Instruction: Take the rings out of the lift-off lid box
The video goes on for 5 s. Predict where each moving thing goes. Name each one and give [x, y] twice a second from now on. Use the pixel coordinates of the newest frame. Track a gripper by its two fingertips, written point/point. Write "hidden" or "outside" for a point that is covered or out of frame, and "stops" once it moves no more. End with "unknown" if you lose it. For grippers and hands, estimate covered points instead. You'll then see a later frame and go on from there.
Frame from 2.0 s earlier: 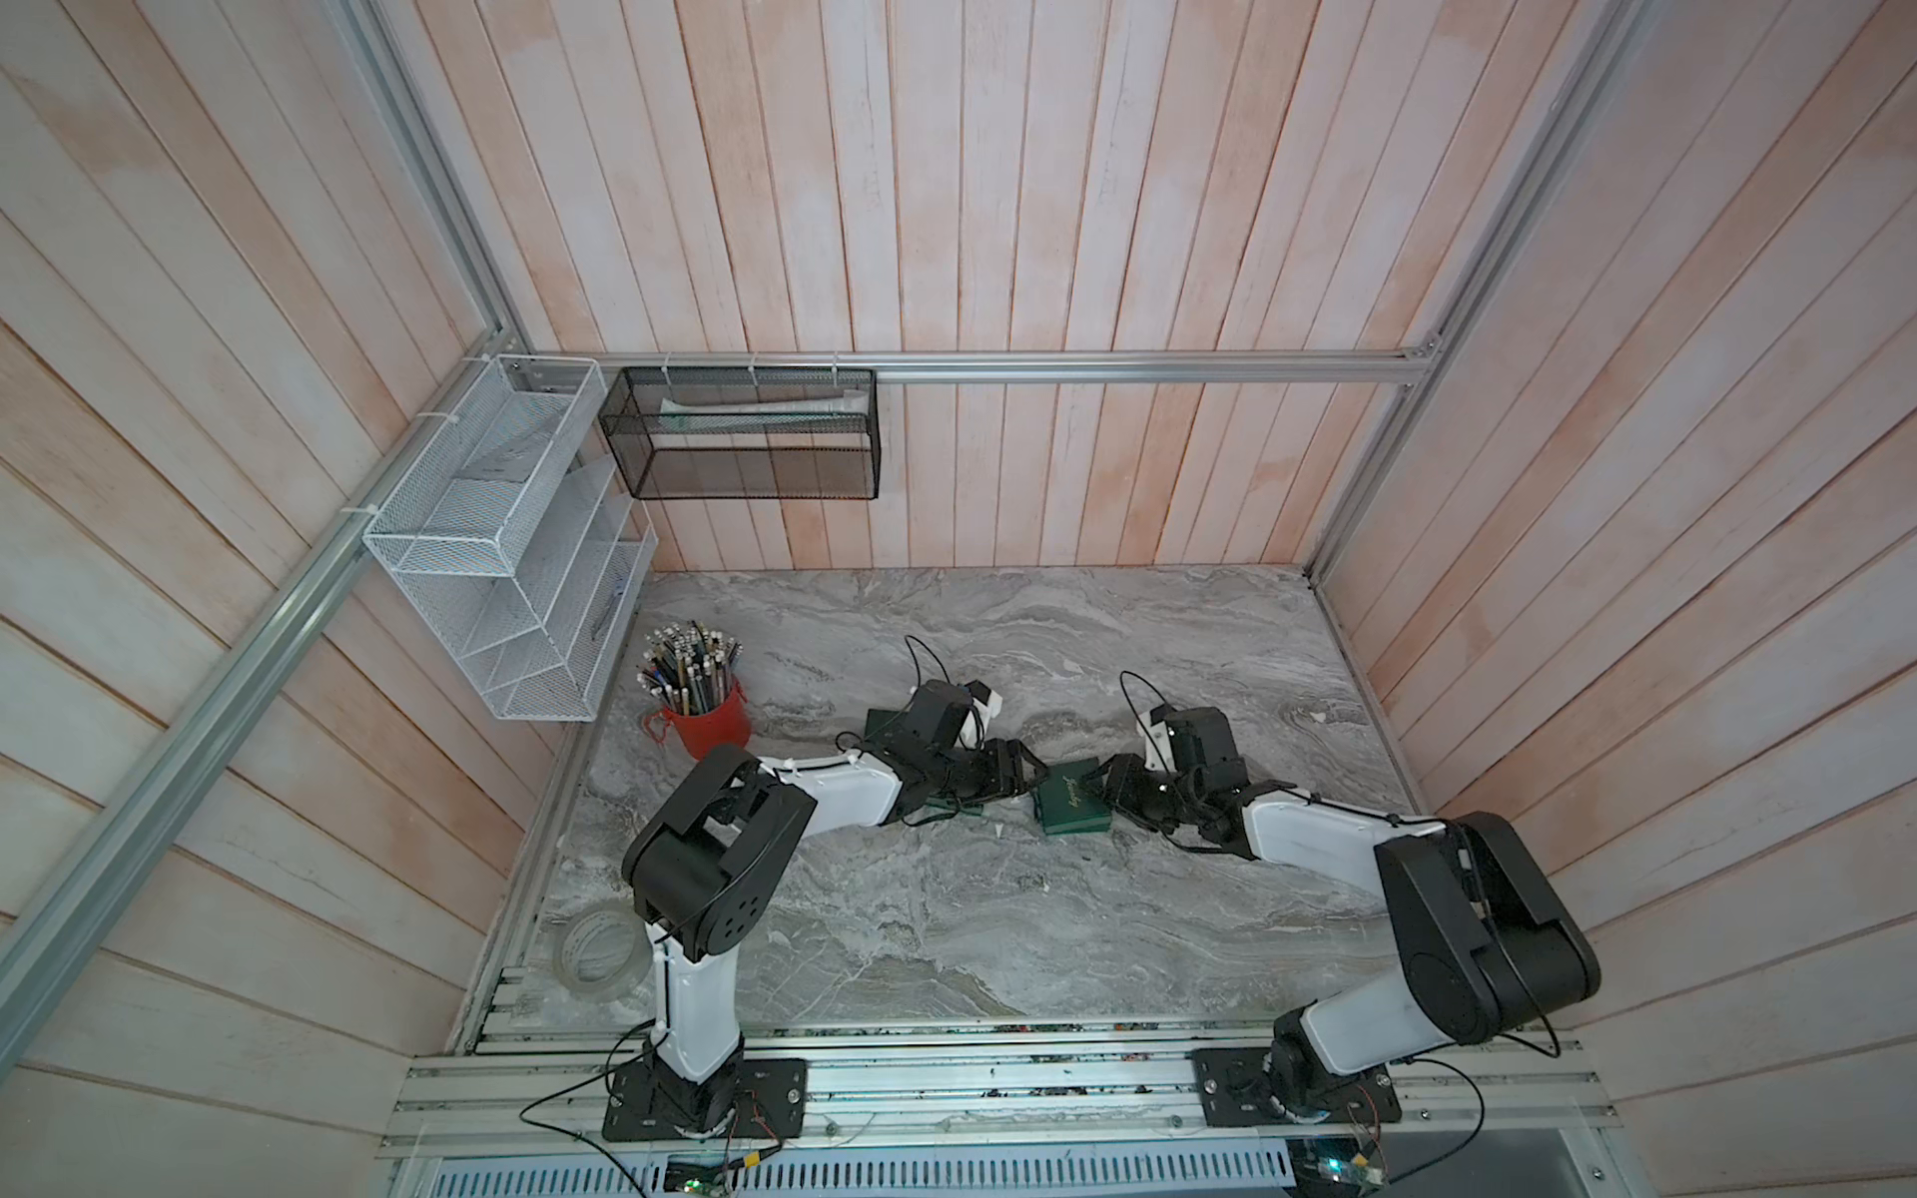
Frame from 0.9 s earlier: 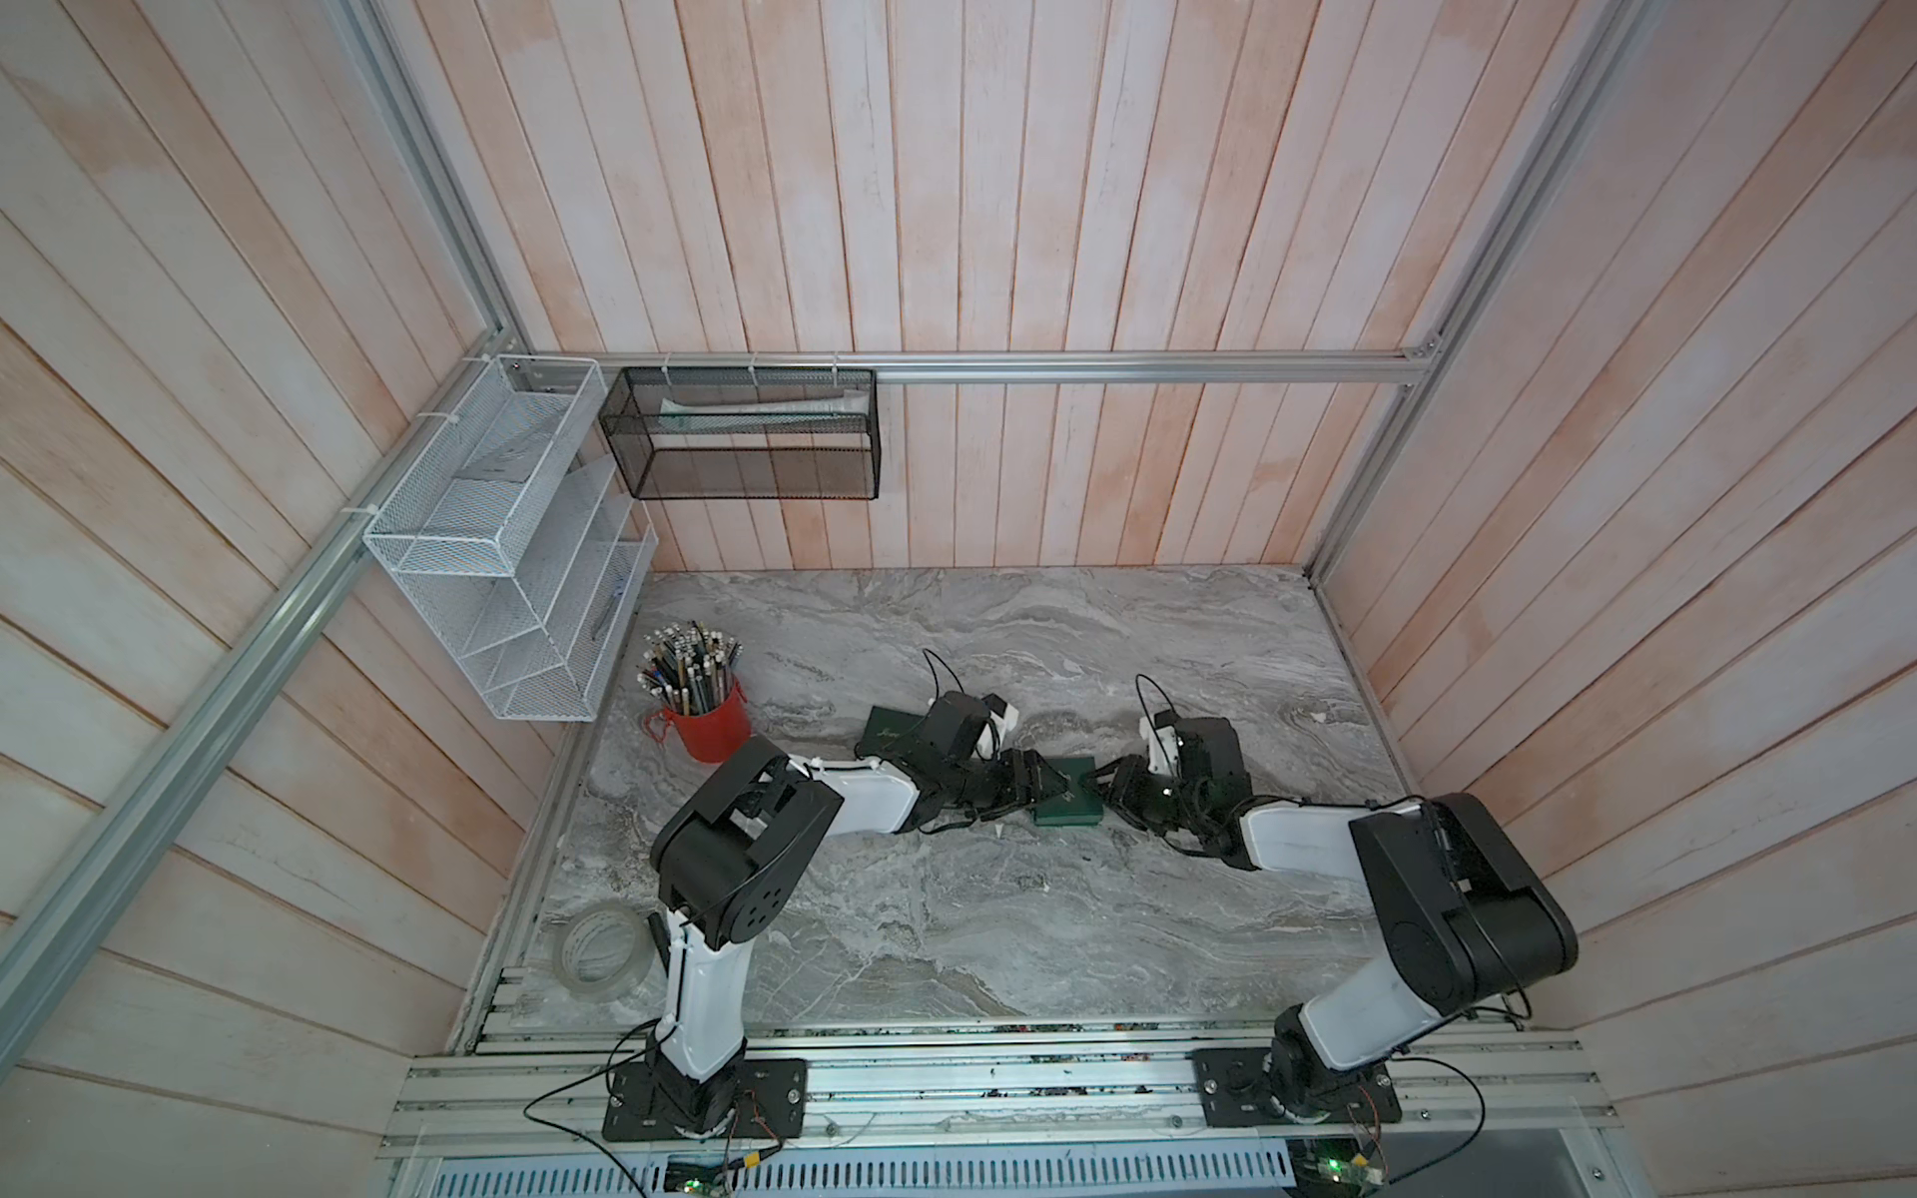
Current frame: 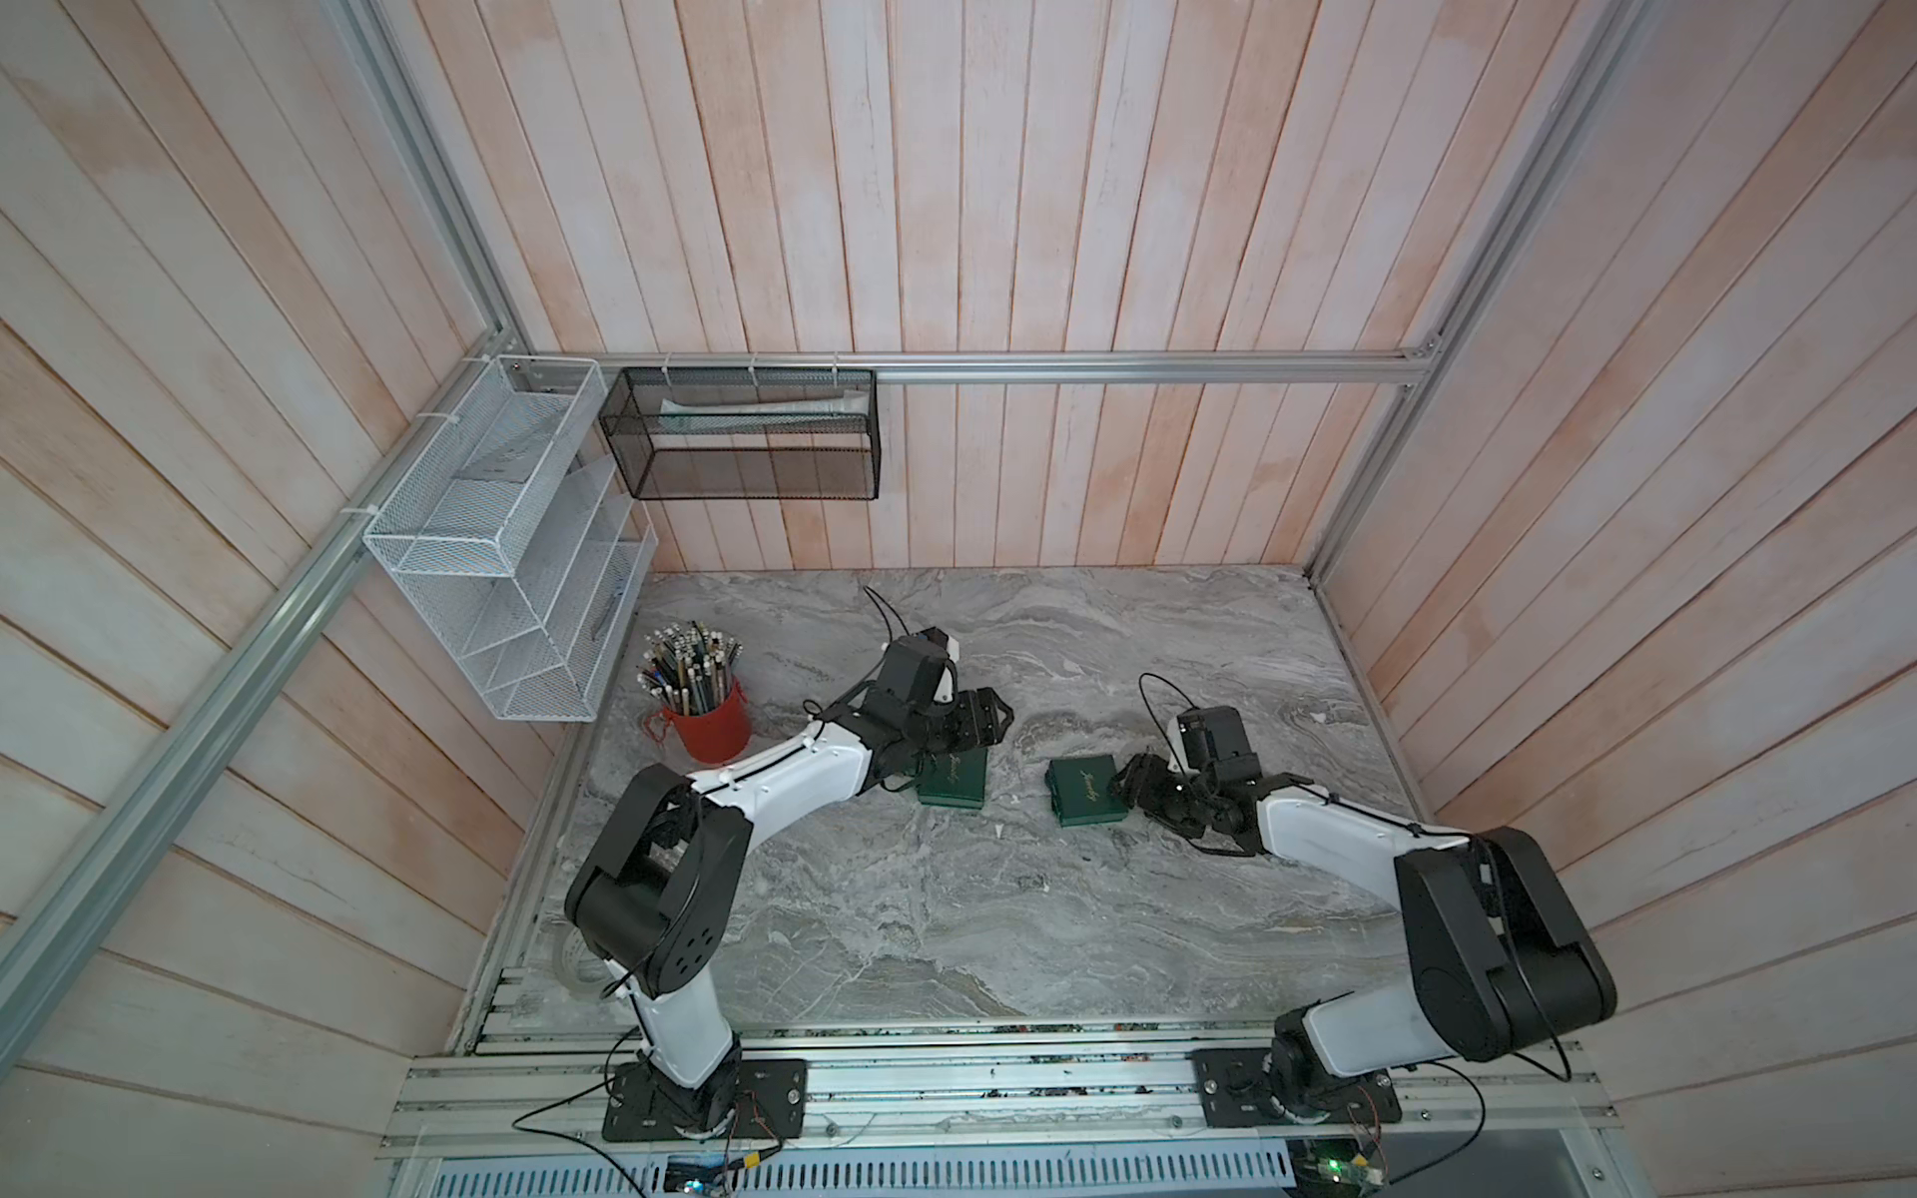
robot's left gripper: [965, 727]/[1012, 717] [940, 758]/[995, 756] [924, 764]/[985, 770] [923, 764]/[986, 769] [932, 759]/[990, 762] [935, 757]/[991, 760] [937, 766]/[990, 758] [963, 782]/[1008, 767] [965, 782]/[1008, 767] [964, 790]/[1006, 774] [956, 800]/[998, 783]
robot's right gripper: [1112, 784]/[1147, 804] [1094, 744]/[1146, 761] [1080, 766]/[1134, 780] [1079, 769]/[1133, 783] [1079, 772]/[1132, 788] [1075, 773]/[1128, 787] [1066, 775]/[1114, 790] [1036, 789]/[1083, 799] [1024, 788]/[1070, 797] [1022, 788]/[1068, 797] [1007, 793]/[1054, 798]

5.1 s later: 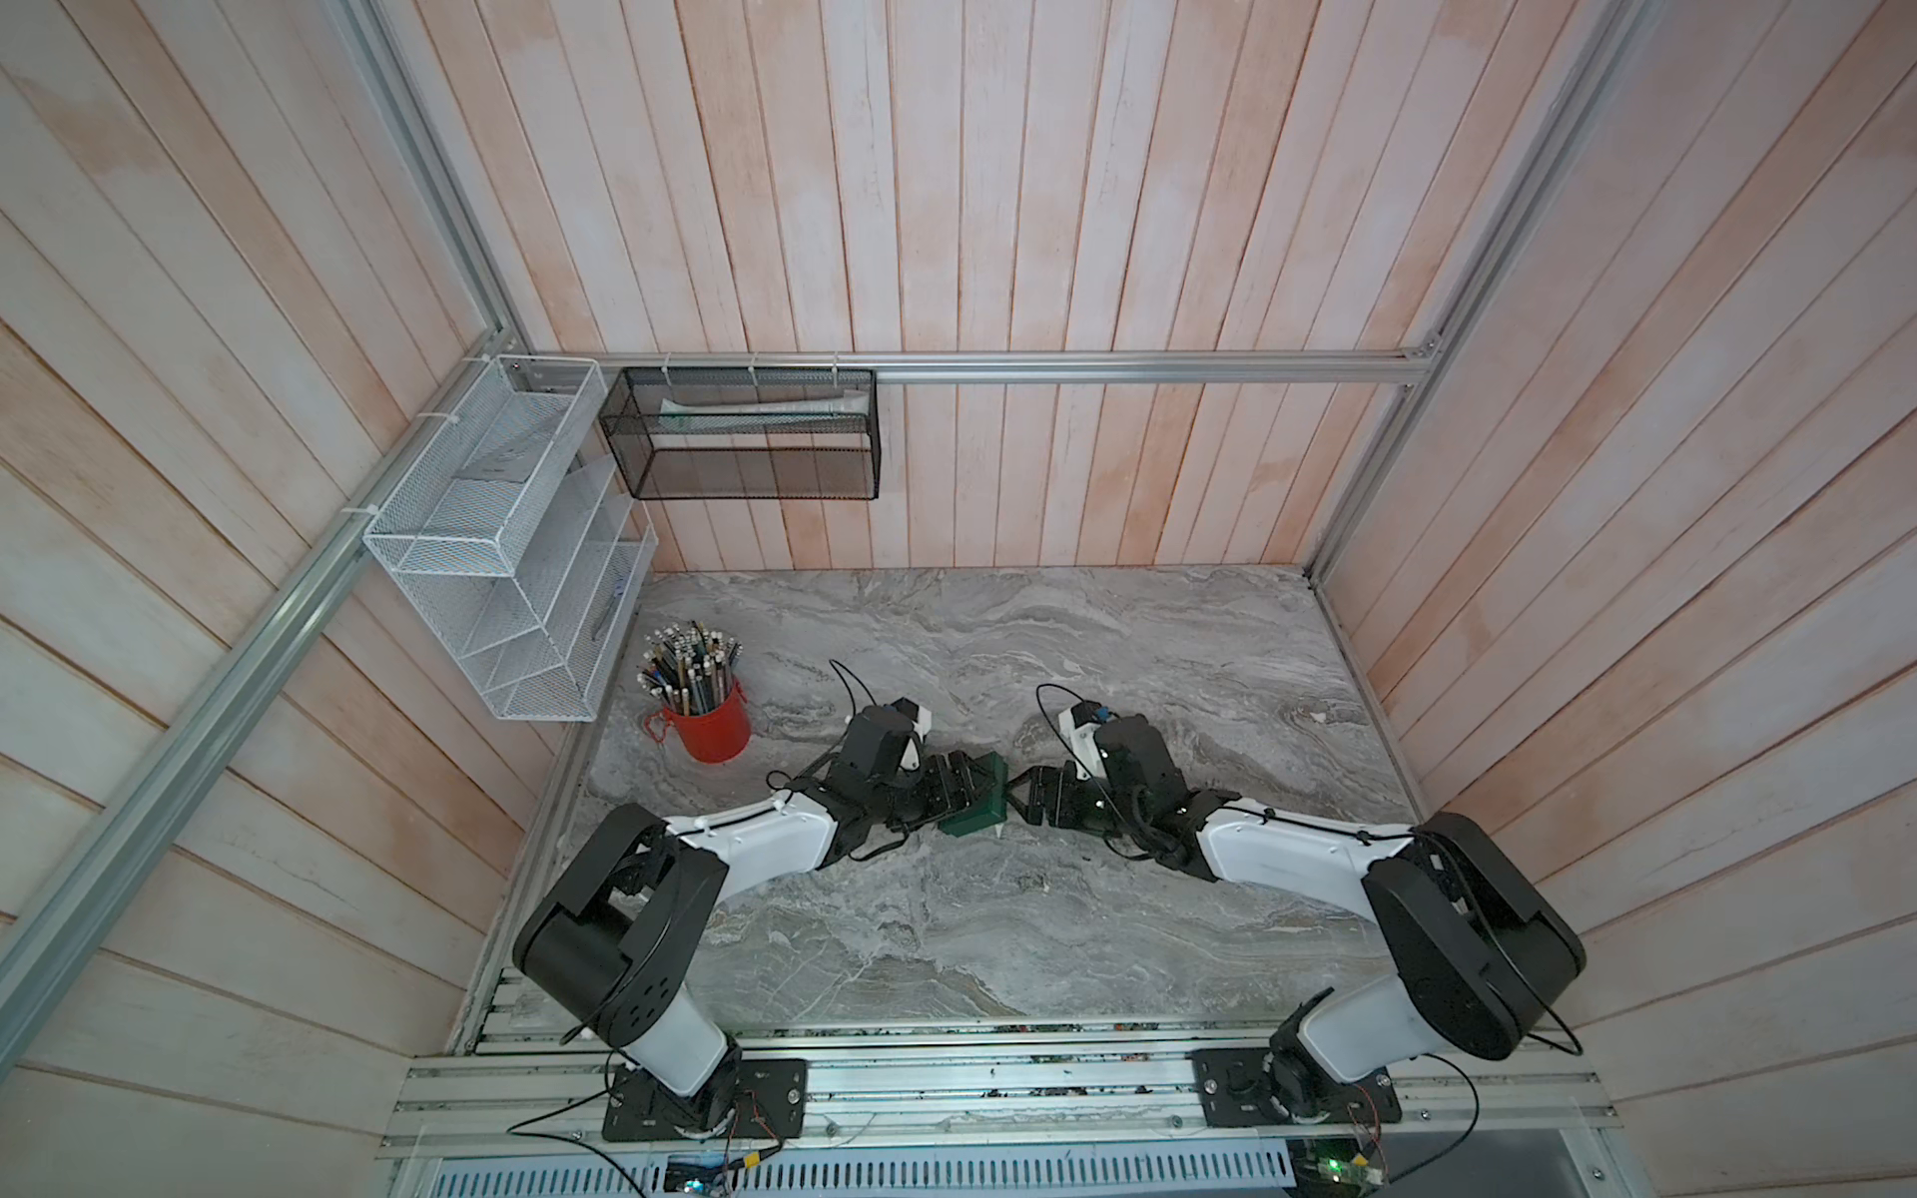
green lift-off lid: [970, 791] [960, 796] [961, 795] [968, 789] [967, 799] [973, 806] [960, 809] [954, 812] [947, 808] [935, 803] [908, 807]
robot's left gripper: [953, 799]/[995, 782] [944, 801]/[985, 781] [951, 791]/[990, 772] [945, 791]/[984, 773] [946, 805]/[984, 788] [953, 813]/[992, 796] [942, 820]/[981, 800] [935, 820]/[974, 799] [928, 822]/[967, 799] [927, 805]/[965, 785] [918, 806]/[956, 788]
robot's right gripper: [1004, 792]/[1050, 797] [994, 792]/[1040, 796] [990, 815]/[1037, 819] [1028, 807]/[1070, 819] [1015, 807]/[1052, 820] [1005, 806]/[1042, 820] [991, 810]/[1030, 823] [984, 811]/[1023, 822] [983, 816]/[1023, 827] [996, 817]/[1039, 829] [1020, 822]/[1066, 833]

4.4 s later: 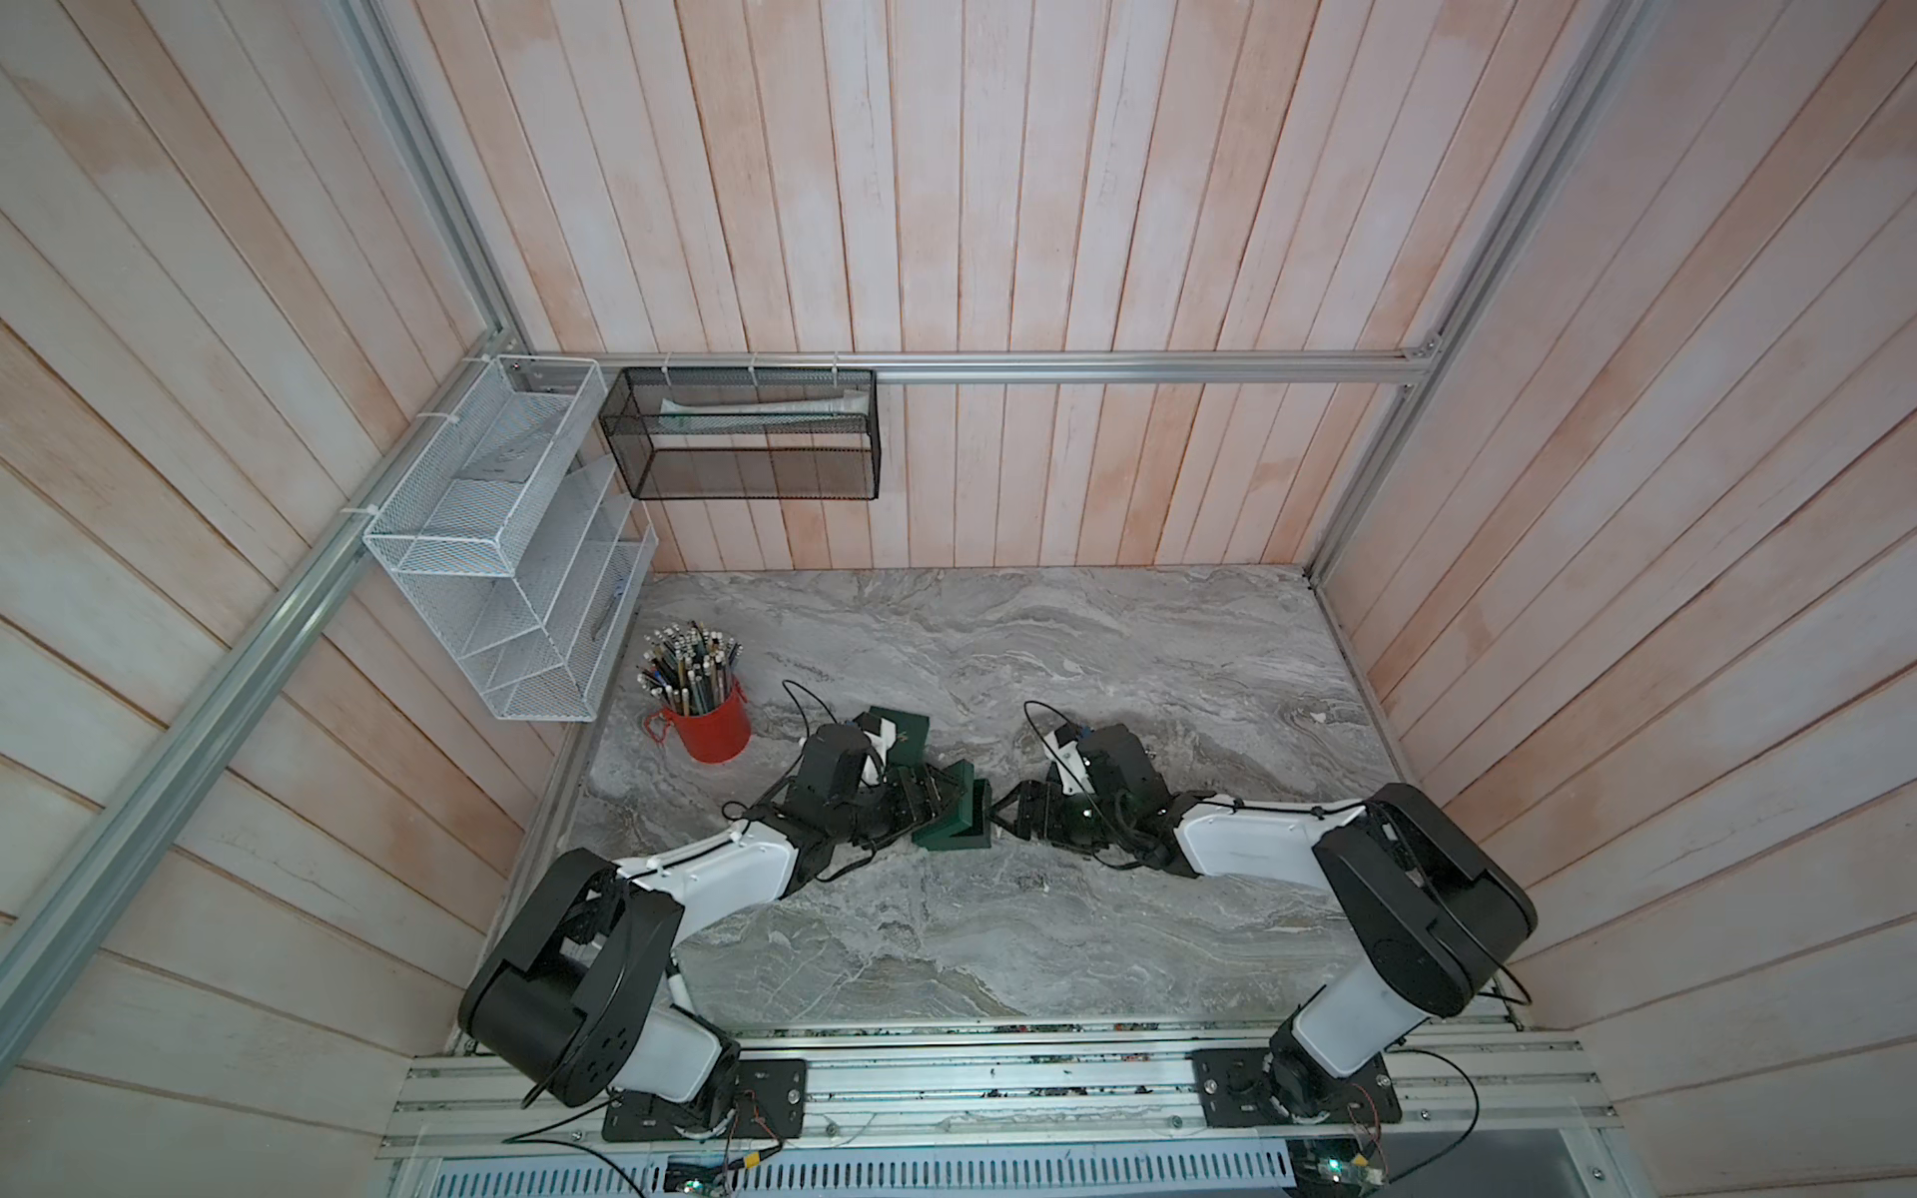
green lift-off lid: [940, 803] [913, 806] [886, 810] [870, 818] [863, 830] [876, 826] [903, 819] stops
robot's left gripper: [926, 811]/[964, 789] [921, 805]/[959, 788] [875, 809]/[917, 787] [830, 838]/[879, 815] [819, 835]/[881, 810] [832, 837]/[895, 816] [875, 820]/[926, 803] [864, 805]/[922, 791] [880, 803]/[937, 790] stops
robot's right gripper: [991, 816]/[1032, 828] [1016, 822]/[1065, 832] [991, 791]/[1020, 793] [954, 797]/[974, 795] [957, 804]/[971, 802] [966, 800]/[969, 800] [975, 797]/[977, 797] [988, 798]/[989, 798] [996, 806]/[997, 806] [1039, 762]/[1040, 762] [1033, 757]/[1044, 758]

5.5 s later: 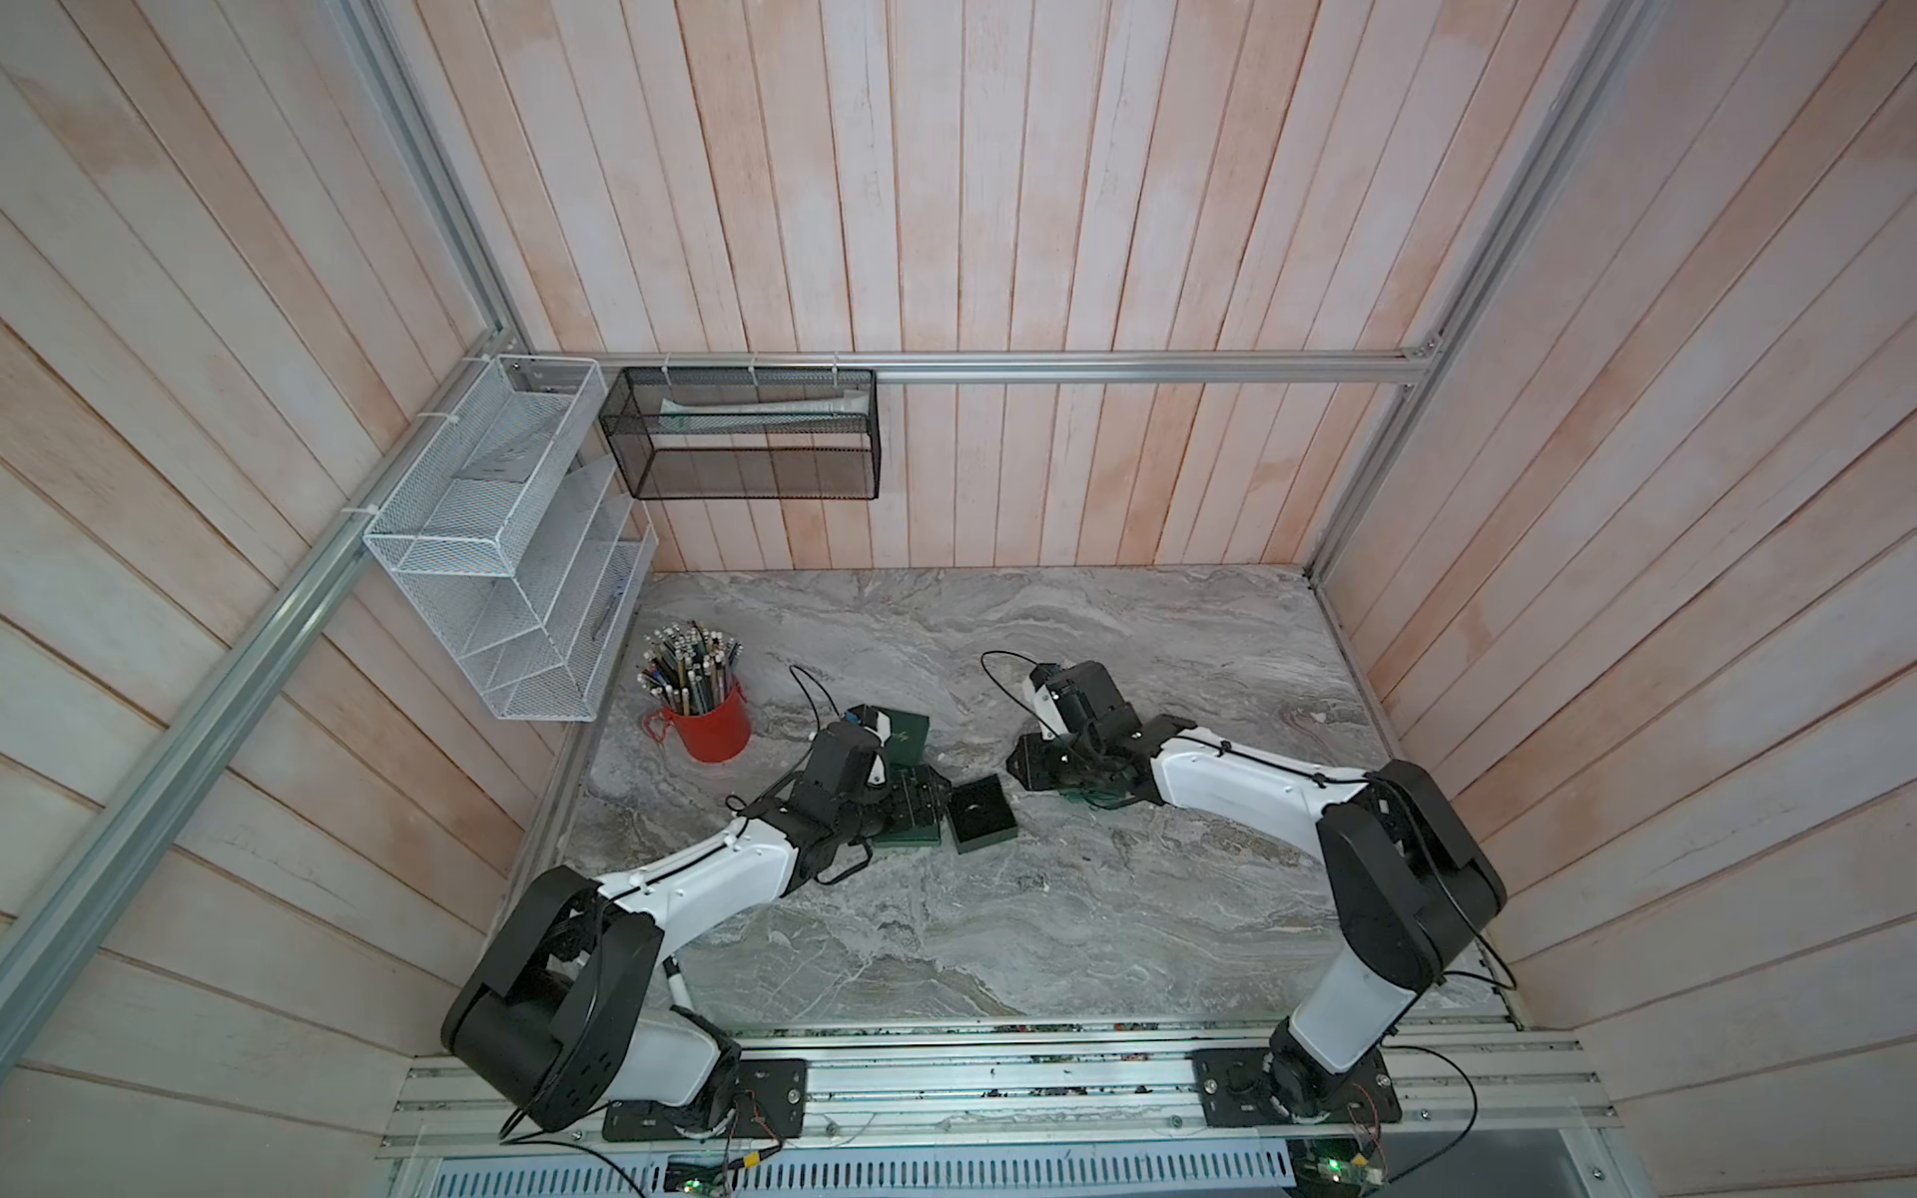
robot's left gripper: [895, 802]/[950, 789] [880, 823]/[935, 807] [870, 826]/[924, 809] [867, 830]/[920, 811] [868, 830]/[920, 811] [868, 831]/[920, 811] [867, 834]/[919, 814] [868, 834]/[920, 815] [868, 834]/[920, 815] [867, 834]/[918, 815] [915, 826]/[960, 811]
robot's right gripper: [1008, 765]/[1024, 764] [970, 794]/[985, 787] [967, 808]/[982, 795] [969, 814]/[983, 801] [966, 810]/[980, 796] [972, 794]/[982, 787] [986, 803]/[997, 802] [989, 799]/[1005, 791] [989, 806]/[1000, 798] stops

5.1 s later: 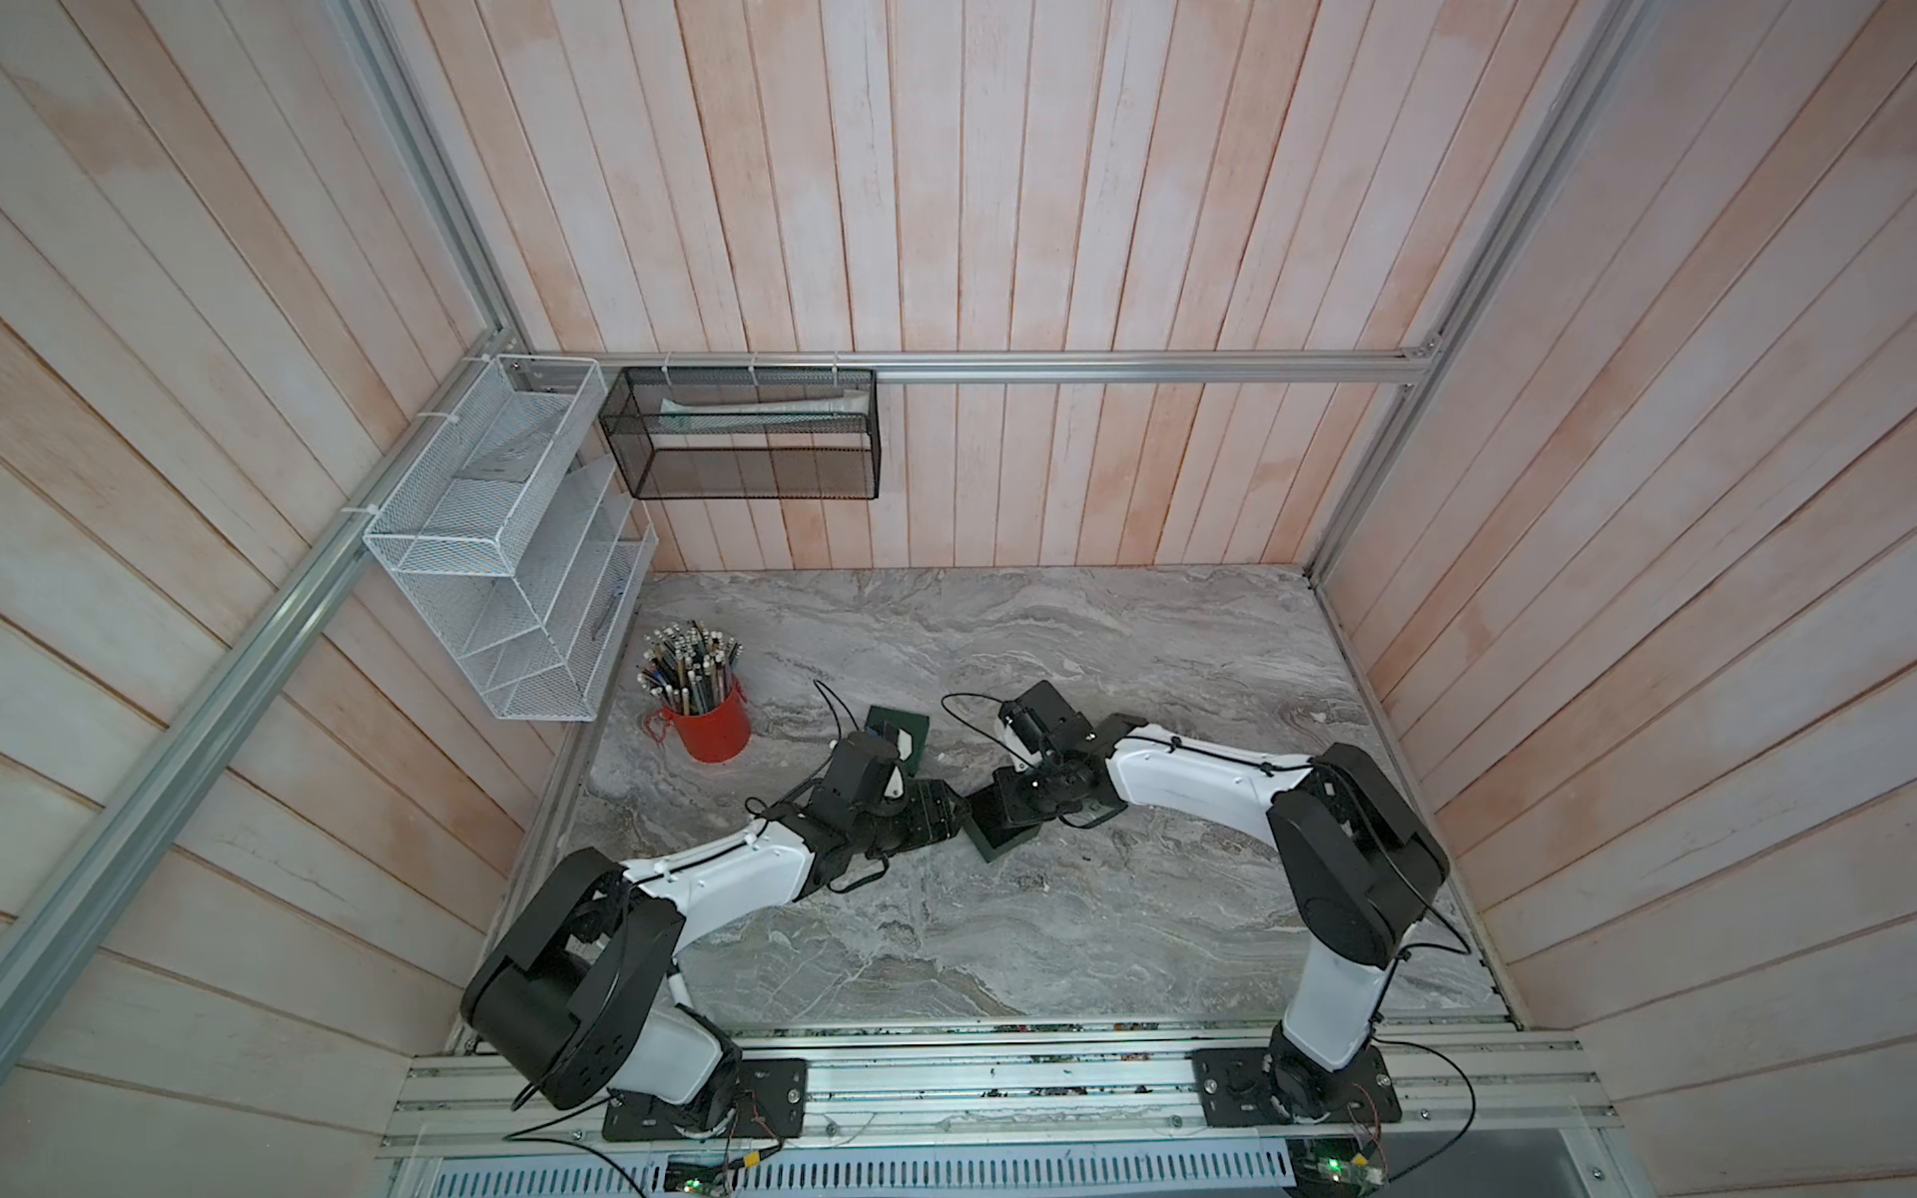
robot's left gripper: [924, 824]/[969, 809] [947, 812]/[988, 800] [968, 792]/[987, 786] [973, 786]/[990, 781] [973, 795]/[990, 790] [954, 794]/[996, 785] [902, 774]/[960, 765] [858, 827]/[920, 811] [875, 822]/[934, 805] stops
robot's right gripper: [1004, 810]/[1005, 810] [1002, 791]/[1003, 791] [994, 793]/[995, 793] [1004, 787]/[1005, 787] [1030, 769]/[1031, 769] [1040, 788]/[1041, 788] [1040, 774]/[1041, 775] [1037, 769]/[1056, 769] [1019, 807]/[1023, 806] stops

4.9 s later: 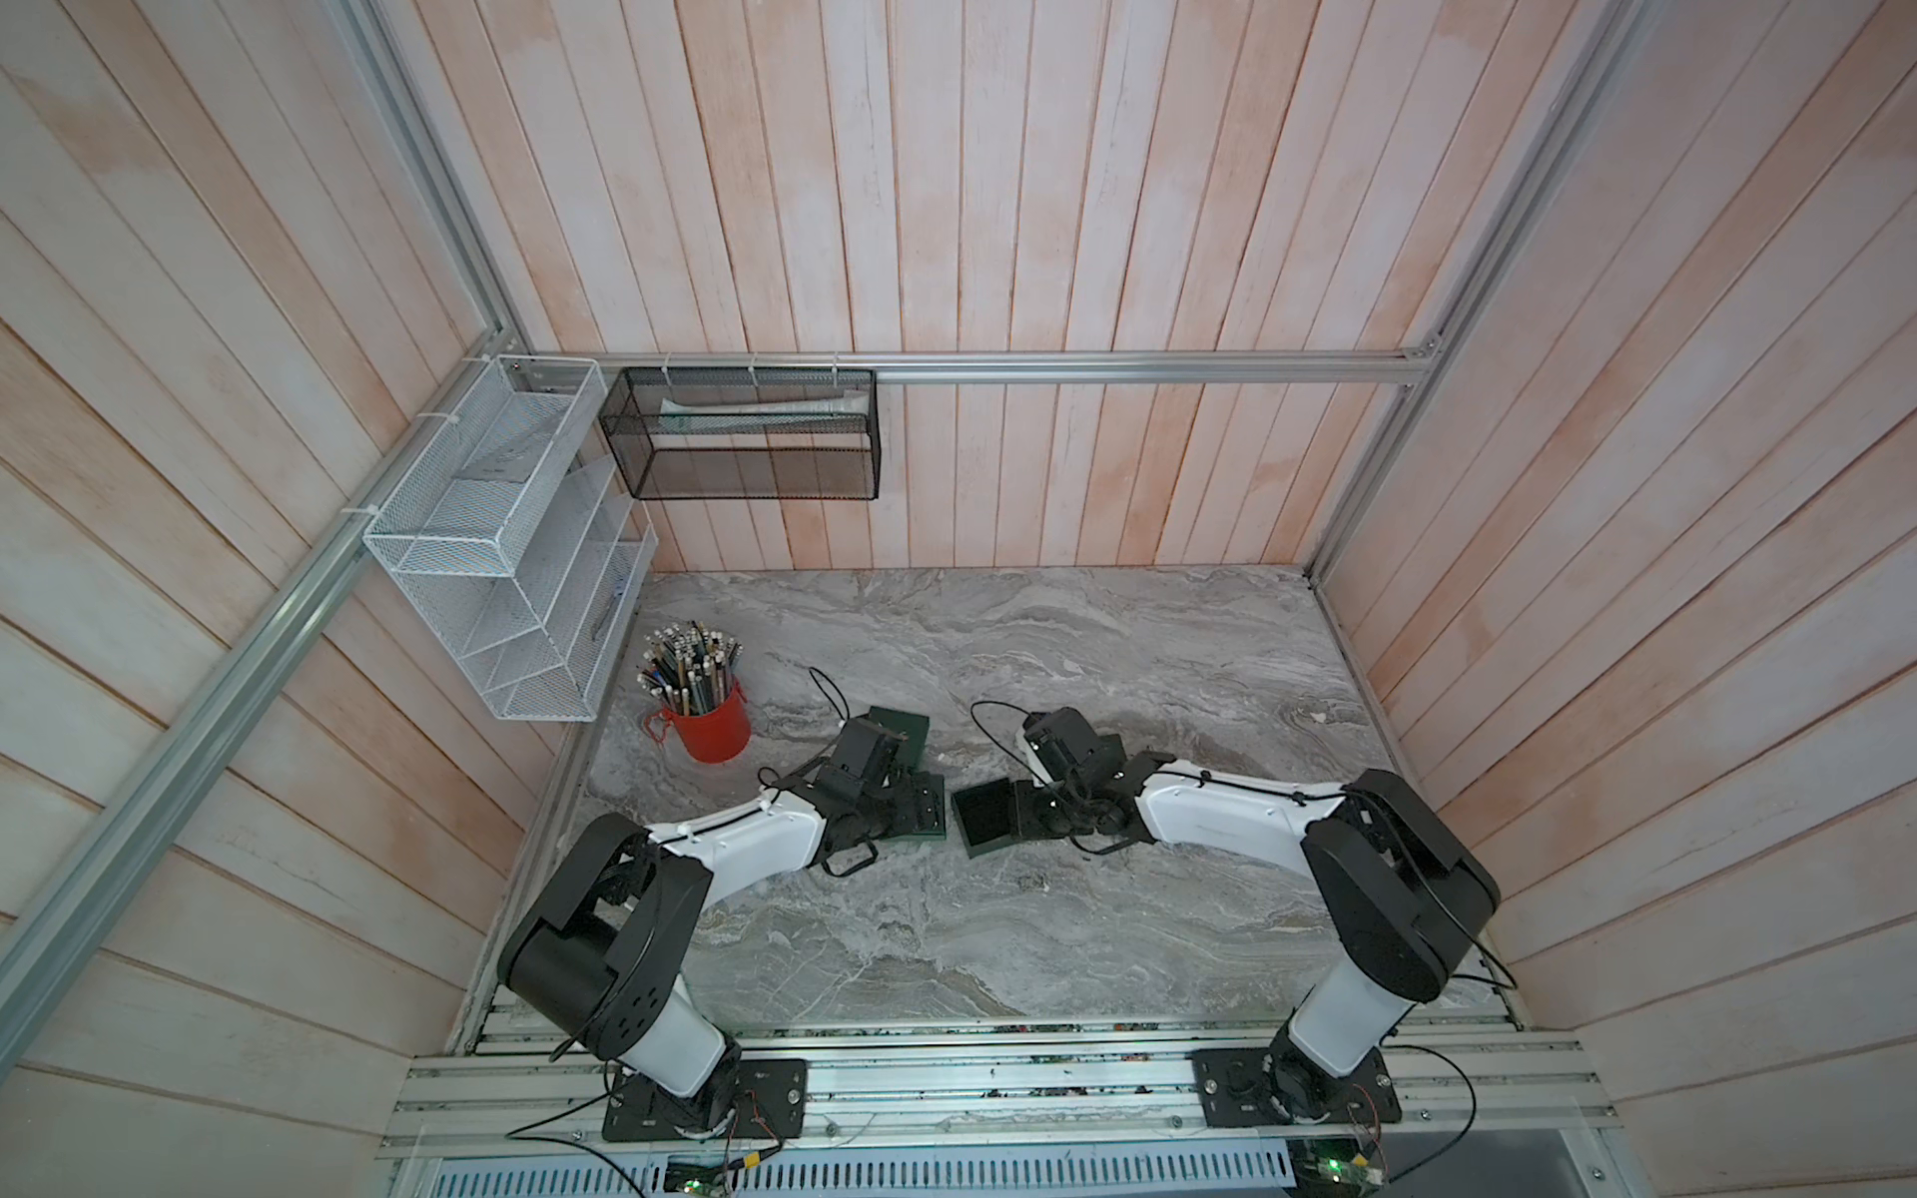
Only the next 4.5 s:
green lift-off lid: [914, 806] [917, 806] [925, 806] [930, 804] [931, 803] [944, 788] [975, 789] [1000, 798] stops
robot's left gripper: [878, 818]/[937, 803] [880, 812]/[943, 805] [888, 804]/[952, 803] [892, 799]/[957, 803] [892, 797]/[952, 801] [904, 787]/[966, 788] [938, 789]/[1000, 783] [963, 806]/[1025, 803] stops
robot's right gripper: [1011, 818]/[1012, 818] [1038, 796]/[1041, 796] [1071, 780]/[1082, 782] [1075, 783]/[1086, 785] [1069, 785]/[1101, 792] [1056, 785]/[1087, 792] [1078, 789]/[1128, 802] [1119, 783]/[1170, 799] stops

